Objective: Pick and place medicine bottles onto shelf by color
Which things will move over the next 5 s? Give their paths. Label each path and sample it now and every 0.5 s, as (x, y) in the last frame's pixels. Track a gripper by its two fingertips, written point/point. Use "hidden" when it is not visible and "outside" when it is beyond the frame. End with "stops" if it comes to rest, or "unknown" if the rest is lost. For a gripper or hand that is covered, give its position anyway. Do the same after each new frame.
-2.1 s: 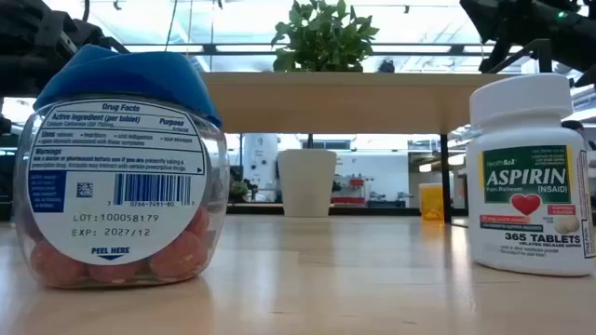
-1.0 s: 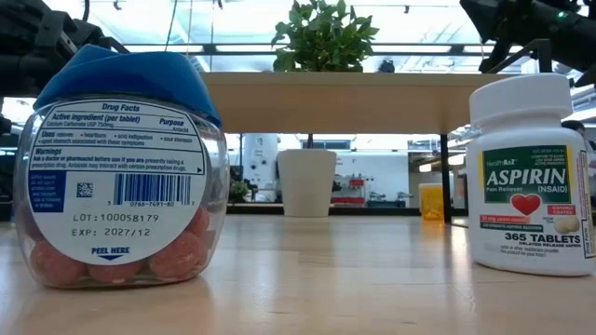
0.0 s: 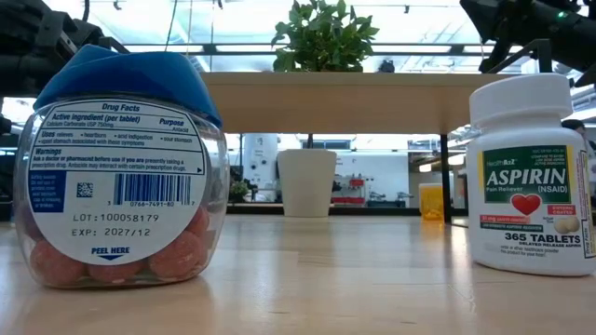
left gripper: (116, 82)/(126, 82) outside outside outside outside (123, 30)/(128, 28) (83, 37)/(101, 46) (26, 72)/(69, 84) (11, 120)/(63, 124) (21, 143)/(65, 146) (22, 163)/(65, 163)
right gripper: (479, 71)/(485, 73) (461, 52)/(468, 52) (444, 33)/(451, 31) (427, 23)/(434, 21) (411, 20)/(417, 18) (396, 16)/(401, 14) (400, 30)/(405, 29) (420, 33)/(425, 33) (434, 15)/(438, 17) stops

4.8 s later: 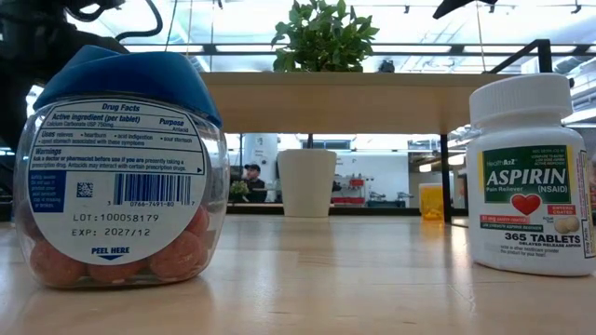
white medicine bottle with teal label: hidden hidden hidden (34, 189) (17, 188) (8, 188) stops
left gripper: (21, 160)/(65, 160) (25, 167)/(65, 167) (23, 175)/(59, 175) (23, 172)/(52, 172) (17, 156)/(47, 159) (6, 76)/(67, 86) (0, 63)/(59, 74) (2, 121)/(34, 127) (6, 144)/(38, 145) (4, 167)/(34, 166) (2, 175)/(24, 174)

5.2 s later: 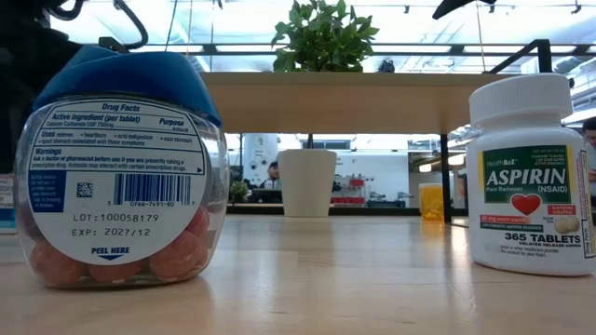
white medicine bottle with teal label: (5, 188) (26, 109) (48, 30) (145, 40) (209, 65) (214, 72) (223, 77) (218, 79) (213, 86) stops
left gripper: (3, 175)/(21, 174) (22, 96)/(41, 97) (41, 17)/(61, 20) (138, 23)/(154, 28) (205, 49)/(216, 53) (212, 57)/(223, 61) (223, 63)/(218, 65) (220, 65)/(212, 66) (213, 74)/(205, 72) (214, 75)/(205, 73) (211, 71)/(221, 66)

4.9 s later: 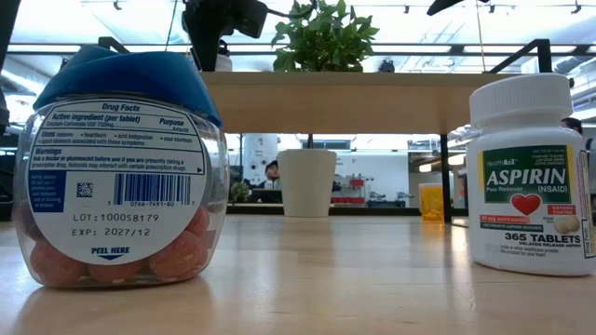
left gripper: (209, 76)/(223, 72) (226, 40)/(208, 25) outside outside (204, 68)/(219, 69) (202, 91)/(216, 91) (198, 114)/(213, 114) (189, 142)/(207, 142) (183, 164)/(202, 164) (181, 175)/(200, 175) (183, 177)/(201, 177)
right gripper: (426, 13)/(430, 15) (426, 13)/(430, 15) (428, 13)/(432, 15) (431, 9)/(434, 11) (432, 2)/(436, 4) stops

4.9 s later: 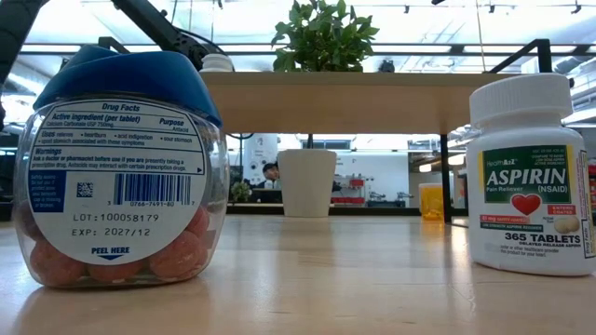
left gripper: (183, 177)/(201, 177) (183, 177)/(201, 177) (183, 177)/(201, 177) (183, 177)/(201, 177) (183, 177)/(201, 177) (183, 177)/(201, 177) (183, 177)/(201, 177) (183, 177)/(201, 177) (184, 175)/(203, 175) (184, 173)/(203, 173) (183, 164)/(202, 164)

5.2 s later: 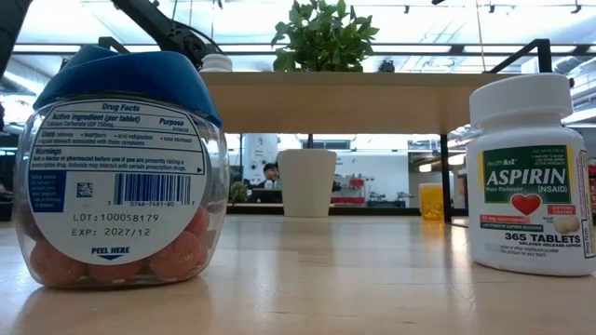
left gripper: (183, 160)/(201, 160) (169, 131)/(187, 131) (164, 133)/(183, 133) (164, 137)/(183, 137) (173, 140)/(192, 140) (179, 171)/(198, 171) (181, 171)/(199, 171) (181, 171)/(199, 171) (191, 144)/(210, 144) (200, 108)/(219, 108) (199, 97)/(218, 97)

